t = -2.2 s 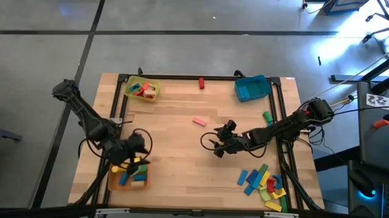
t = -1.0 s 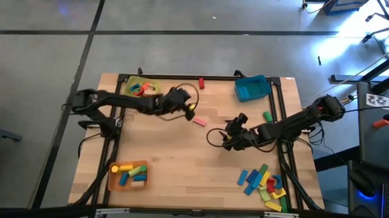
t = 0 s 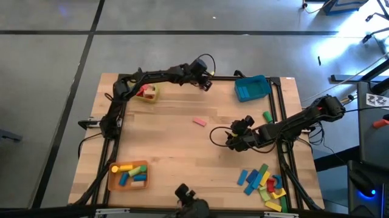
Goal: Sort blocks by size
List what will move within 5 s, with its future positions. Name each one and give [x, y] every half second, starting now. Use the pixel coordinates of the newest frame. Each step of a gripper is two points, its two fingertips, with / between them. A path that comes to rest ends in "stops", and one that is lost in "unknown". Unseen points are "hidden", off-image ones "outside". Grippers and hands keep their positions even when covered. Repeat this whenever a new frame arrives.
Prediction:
red cylinder block: hidden [201, 84] hidden hidden hidden [178, 83] [163, 82] [160, 83] [161, 83] [161, 83] hidden
robot's left gripper: [201, 76]/[206, 80] [199, 76]/[203, 79] [200, 81]/[204, 83] [204, 79]/[205, 81] [200, 85]/[200, 85] [193, 87]/[193, 87] [173, 86]/[175, 88] [167, 81]/[171, 85] [165, 80]/[167, 83] [163, 80]/[164, 81] [161, 85]/[162, 86]

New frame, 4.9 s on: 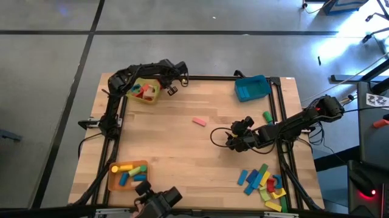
red cylinder block: [162, 84] hidden [164, 91] [164, 92] [165, 93] [166, 94] hidden hidden [145, 167] [138, 174] [136, 175]
robot's left gripper: [161, 83]/[162, 84] [164, 93]/[164, 94] [166, 87]/[166, 88] [165, 88]/[168, 93] [165, 89]/[168, 94] [167, 94]/[168, 97] [175, 97]/[177, 101] [166, 126]/[167, 131] [150, 157]/[151, 163] [138, 174]/[139, 180] [135, 167]/[137, 174]
robot's right gripper: [225, 132]/[232, 124] [225, 132]/[232, 124] [225, 132]/[232, 124] [225, 132]/[232, 124] [225, 132]/[232, 124] [225, 132]/[232, 124] [225, 132]/[232, 123] [220, 132]/[226, 123] [217, 135]/[222, 126] [215, 137]/[220, 127] [215, 139]/[220, 129]

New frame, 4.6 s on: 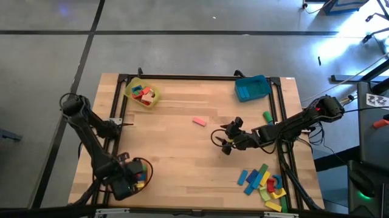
pink rectangular block: [199, 122] [199, 122] [199, 122] [199, 122] [199, 122] [199, 122] [201, 121] [215, 110] [238, 86] [246, 85] [245, 89]
robot's left gripper: [136, 172]/[137, 178] [134, 167]/[137, 175] [141, 162]/[143, 170] [160, 157]/[160, 164] [174, 146]/[174, 153] [180, 132]/[180, 138] [180, 130]/[181, 137] [181, 128]/[181, 134] [181, 121]/[182, 127] stops
robot's right gripper: [215, 137]/[220, 127] [215, 140]/[219, 130] [217, 144]/[220, 133] [213, 131]/[218, 121] [203, 125]/[207, 116] [201, 126]/[204, 119] [202, 123]/[204, 120] [212, 112]/[214, 108] [241, 88]/[245, 85] [246, 89]/[249, 88] [244, 92]/[249, 91]

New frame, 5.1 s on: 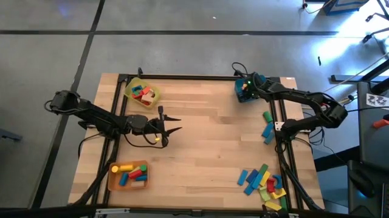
green cylinder block: [267, 117] [267, 117] [267, 117] [267, 117] [265, 118] [262, 119] [254, 122] [232, 129] [209, 139] [191, 149] [163, 149]
robot's left gripper: [181, 121]/[182, 127] [181, 121]/[182, 127] [181, 120]/[182, 127] [181, 120]/[182, 127] [181, 121]/[182, 127] [181, 121]/[182, 127] [181, 121]/[182, 127] [181, 121]/[182, 127] [181, 125]/[181, 132] [167, 134]/[166, 141] [156, 132]/[154, 139]
robot's right gripper: [244, 93]/[250, 90] [239, 100]/[247, 96] [254, 119]/[262, 116] [261, 116]/[267, 114] [263, 121]/[268, 118] [262, 122]/[266, 120] [255, 122]/[259, 120] [232, 129]/[236, 126] [208, 144]/[210, 140] [190, 154]/[191, 149] [162, 153]/[163, 148]

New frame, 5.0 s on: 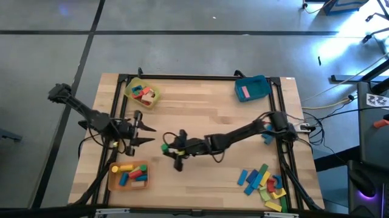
green cylinder block: [165, 148] [146, 160] [140, 169] [142, 177] [143, 182] stops
robot's left gripper: [156, 132]/[155, 139] [155, 132]/[153, 139] [155, 132]/[153, 139] [155, 132]/[154, 139] [155, 133]/[154, 140] [158, 135]/[157, 142] [165, 139]/[164, 146] [172, 136]/[171, 142] stops
robot's right gripper: [164, 153]/[165, 148] [141, 164]/[142, 158] [140, 179]/[140, 174] [139, 181]/[139, 170] [150, 178]/[150, 167] [188, 165]/[192, 154] [212, 166]/[218, 156] [233, 162]/[239, 154] [238, 175]/[248, 173] stops

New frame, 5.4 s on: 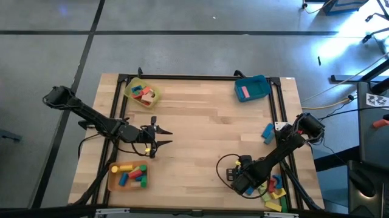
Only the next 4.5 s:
blue rectangular block: hidden [239, 174] [239, 174] [239, 174] hidden hidden hidden hidden [241, 85] [241, 88]
robot's right gripper: [237, 177]/[246, 177] [237, 179]/[246, 177] [239, 178]/[246, 176] [241, 178]/[245, 176] [239, 175]/[243, 173] [230, 161]/[234, 159] [237, 118]/[241, 116] [242, 91]/[246, 89] [243, 89]/[247, 88] [245, 92]/[253, 89]

